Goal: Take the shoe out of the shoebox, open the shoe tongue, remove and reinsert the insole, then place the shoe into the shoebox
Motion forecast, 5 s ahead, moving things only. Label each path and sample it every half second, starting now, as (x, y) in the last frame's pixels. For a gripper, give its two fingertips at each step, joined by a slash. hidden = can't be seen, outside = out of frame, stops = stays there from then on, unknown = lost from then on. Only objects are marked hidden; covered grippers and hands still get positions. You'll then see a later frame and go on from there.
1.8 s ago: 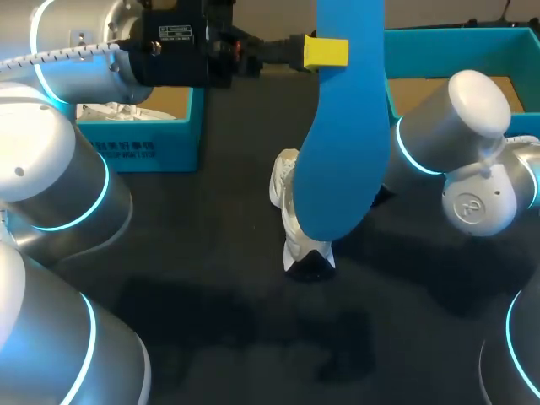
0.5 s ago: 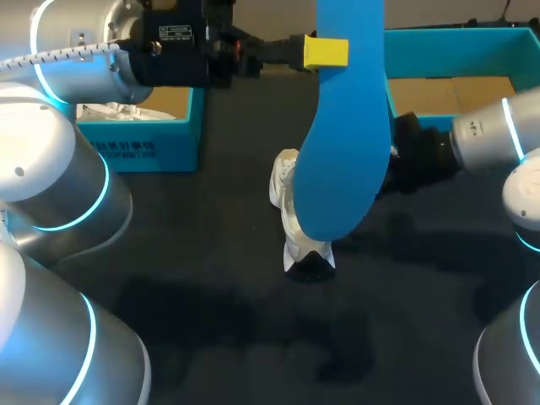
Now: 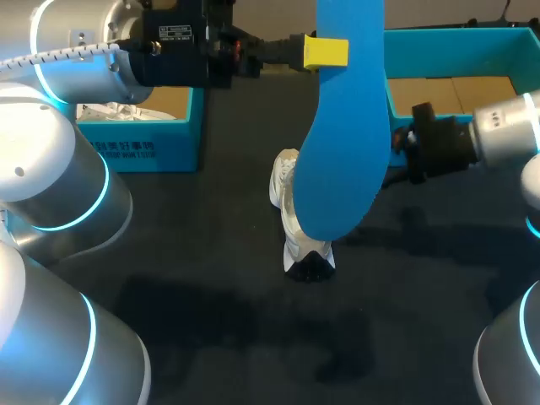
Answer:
blue and black insole: (345, 108) (345, 108) (346, 109) (347, 111) (337, 113) (323, 110) (327, 102) (331, 102) (320, 129) (308, 155) (317, 157)
robot's left gripper: (349, 53)/(348, 53) (349, 53)/(348, 53) (349, 53)/(348, 53) (349, 53)/(348, 53) (342, 75)/(342, 76) (317, 99)/(317, 101) (322, 94)/(321, 97) (321, 96)/(320, 100) (308, 135)/(308, 138) (296, 180)/(295, 182) (308, 176)/(308, 177)
robot's right gripper: (343, 162)/(359, 182) (366, 122)/(376, 150) (378, 103)/(377, 137) (380, 108)/(379, 142) (381, 108)/(379, 142) (381, 108)/(379, 142) (381, 108)/(379, 142) (381, 108)/(379, 142) (382, 105)/(381, 138) (382, 99)/(381, 133) (375, 96)/(374, 132)

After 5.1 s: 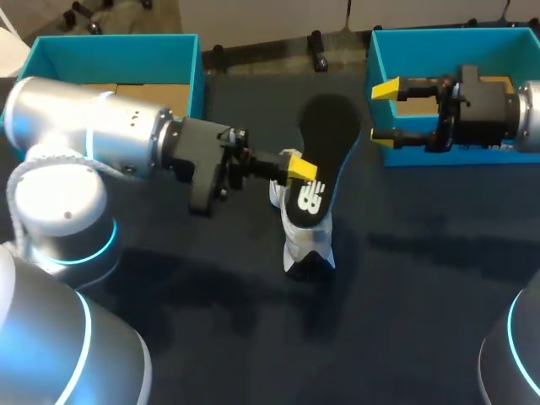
blue and black insole: (321, 156) (347, 138) (348, 129) (349, 132) (350, 135) (348, 143) (346, 150) (343, 151) (341, 152) (339, 156) (333, 160)
robot's left gripper: (315, 175)/(315, 177) (340, 156)/(339, 157) (344, 147)/(343, 148) (346, 153)/(345, 154) (339, 148)/(329, 165) (326, 140)/(300, 169) (320, 122)/(282, 148) (330, 114)/(282, 135) (332, 111)/(282, 131) (334, 111)/(280, 126) (342, 111)/(287, 119)
robot's right gripper: (371, 97)/(371, 133) (361, 106)/(362, 130) (356, 108)/(357, 123) (353, 116)/(353, 117) (353, 122)/(353, 124) (351, 130)/(351, 132) (348, 137)/(348, 138) (345, 139)/(345, 140) (343, 140)/(343, 142) (340, 143)/(341, 145) (335, 148)/(335, 150)

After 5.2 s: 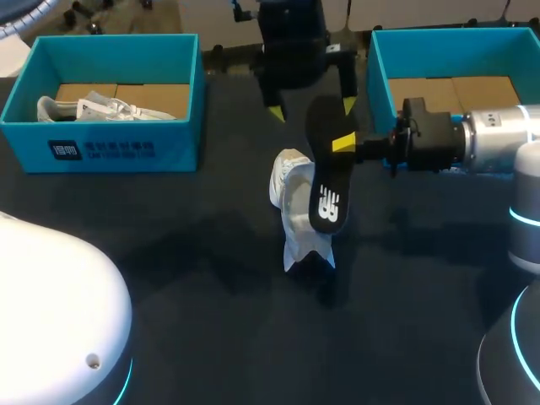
blue and black insole: (331, 161) (327, 162) (328, 163) (335, 163) (345, 163) (350, 159) (352, 156) (354, 152) (345, 147) (334, 142) (323, 137)
robot's left gripper: (343, 109)/(287, 116) (345, 108)/(289, 114) (344, 105)/(288, 111) (325, 88)/(272, 107) (295, 94)/(252, 120) (277, 99)/(248, 132) (264, 99)/(250, 136) (263, 101)/(250, 138) (263, 101)/(250, 138) (260, 97)/(252, 132) (278, 93)/(274, 128)
robot's right gripper: (332, 149)/(333, 150) (329, 151)/(329, 152) (328, 153)/(328, 154) (338, 151)/(338, 152) (348, 150)/(348, 151) (354, 146)/(354, 148) (358, 145)/(358, 146) (361, 141)/(360, 142) (354, 134)/(354, 135) (341, 127)/(341, 129) (325, 122)/(325, 124)

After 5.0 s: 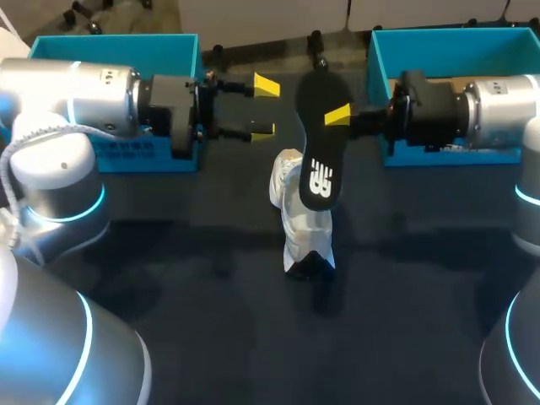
blue and black insole: (323, 137) (309, 131) (304, 129) (304, 131) (305, 135) (302, 146) (297, 157) (294, 162) (293, 161) (286, 162) (278, 164)
robot's left gripper: (278, 93)/(274, 128) (299, 94)/(296, 120) (308, 91)/(306, 110) (311, 97)/(310, 107) (312, 106)/(312, 109) (314, 116)/(314, 119) (307, 131)/(307, 135) (305, 134)/(305, 137) (304, 133)/(304, 137) (299, 137)/(299, 141) (299, 142)/(299, 146)
robot's right gripper: (325, 122)/(325, 124) (311, 116)/(311, 118) (306, 114)/(306, 115) (305, 114)/(305, 115) (311, 110)/(312, 120) (345, 114)/(351, 142) (383, 133)/(392, 147) (394, 136)/(404, 150) (393, 137)/(403, 150) (399, 142)/(407, 135) (399, 147)/(409, 134)

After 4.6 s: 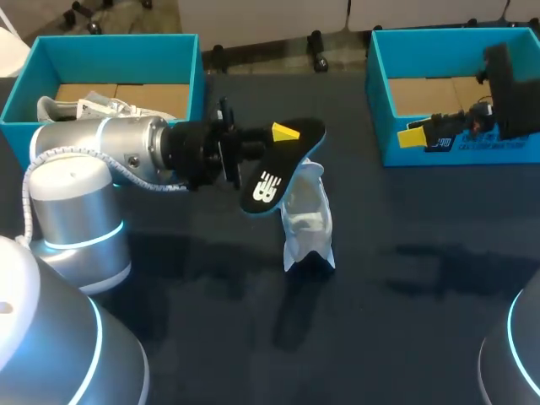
blue and black insole: (284, 163) (276, 164) (267, 165) (263, 170) (258, 174) (251, 178) (242, 188) (235, 200) (228, 210) (220, 219) (229, 226)
robot's left gripper: (299, 138)/(299, 141) (297, 143)/(298, 146) (284, 145)/(284, 148) (279, 149)/(279, 153) (279, 153)/(279, 156) (272, 159)/(272, 163) (266, 173)/(266, 176) (261, 185)/(262, 189) (254, 196)/(254, 199) (248, 207)/(248, 211) (253, 218)/(253, 221)
robot's right gripper: (400, 142)/(408, 133) (399, 146)/(410, 133) (400, 149)/(411, 132) (397, 163)/(403, 124) (400, 174)/(406, 132) (401, 193)/(405, 150) (394, 202)/(395, 162) (377, 207)/(377, 169) (365, 205)/(365, 168) (360, 204)/(360, 168) (360, 204)/(360, 168)

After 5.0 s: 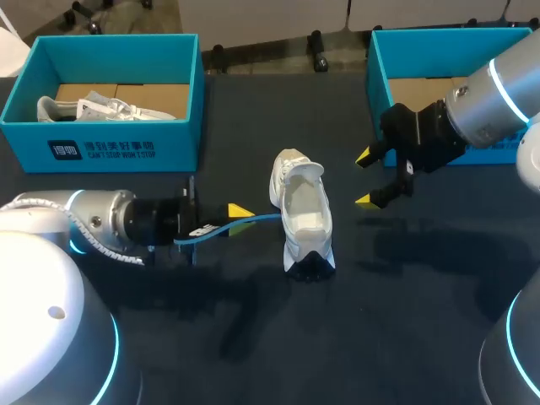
blue and black insole: (229, 226) (240, 215) (254, 209) (259, 207) (257, 208) (256, 206) (263, 202) (265, 204) (267, 204) (274, 203) (289, 202)
robot's left gripper: (253, 218)/(253, 221) (259, 211)/(259, 215) (274, 207)/(274, 211) (276, 205)/(276, 208) (276, 209)/(276, 212) (270, 205)/(270, 208) (278, 201)/(278, 204) (280, 202)/(280, 205) (279, 202)/(279, 205) (284, 205)/(284, 208) (303, 202)/(303, 205)

